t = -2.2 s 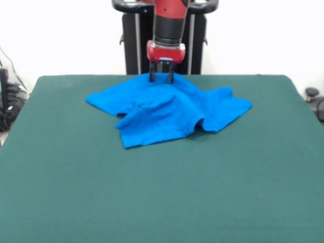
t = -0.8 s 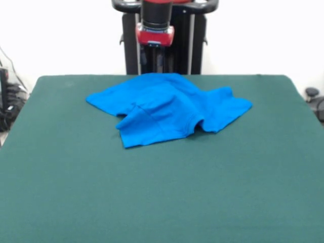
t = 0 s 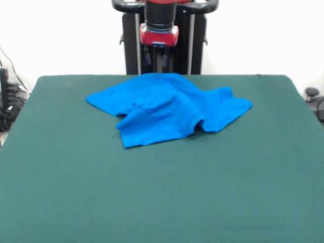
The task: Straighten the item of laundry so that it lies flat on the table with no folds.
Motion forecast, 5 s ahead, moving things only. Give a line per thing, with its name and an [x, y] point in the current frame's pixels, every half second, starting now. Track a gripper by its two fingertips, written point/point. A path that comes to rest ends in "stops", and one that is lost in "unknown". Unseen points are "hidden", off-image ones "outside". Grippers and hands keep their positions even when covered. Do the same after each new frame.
gripper: [163, 67]/[150, 66] [166, 66]/[152, 65] [167, 67]/[153, 66] [169, 73]/[155, 72] [164, 75]/[150, 73] [163, 78]/[148, 76] [159, 86]/[144, 84] [156, 91]/[141, 88] [155, 91]/[140, 88] [151, 95]/[136, 91] [147, 98]/[132, 94]

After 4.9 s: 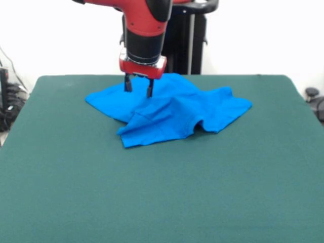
gripper: [147, 98]/[132, 94] [149, 101]/[133, 97] [150, 97]/[134, 93] [149, 95]/[133, 91] [143, 102]/[127, 98] [141, 114]/[124, 109] [150, 118]/[134, 114] [163, 120]/[146, 116] [171, 122]/[154, 119] [181, 127]/[165, 125] [181, 128]/[165, 125]

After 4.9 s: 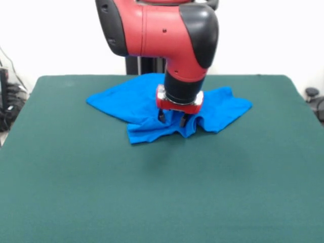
gripper: [181, 127]/[165, 125] [180, 129]/[164, 126] [180, 129]/[164, 126] [183, 133]/[167, 128] [198, 142]/[181, 137] [208, 142]/[190, 137] [214, 132]/[196, 126] [209, 120]/[191, 113] [204, 121]/[186, 115] [202, 128]/[184, 122] [198, 131]/[181, 125]

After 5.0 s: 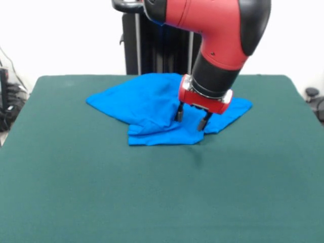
gripper: [199, 130]/[181, 124] [193, 135]/[176, 129] [191, 140]/[174, 134] [189, 141]/[173, 135] [185, 136]/[169, 130] [181, 137]/[165, 131] stops

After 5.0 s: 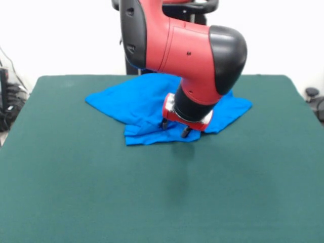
gripper: [182, 137]/[166, 131] [182, 137]/[166, 131] [184, 137]/[168, 131] [185, 136]/[169, 130] [186, 132]/[170, 125] [188, 129]/[170, 123] [187, 131]/[170, 124] [183, 131]/[166, 124] [172, 123]/[155, 117] [161, 120]/[145, 114] [164, 124]/[148, 117]

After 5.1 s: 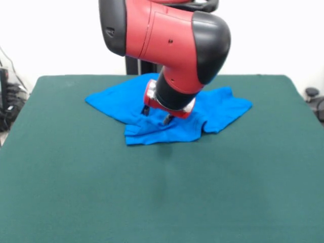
gripper: [164, 125]/[148, 118] [165, 126]/[149, 120] [170, 129]/[154, 123] [176, 133]/[160, 128] [174, 133]/[158, 128] [174, 134]/[158, 128] [173, 135]/[157, 130] [172, 136]/[157, 131] [173, 137]/[157, 131] [175, 148]/[159, 142] [175, 149]/[159, 143]

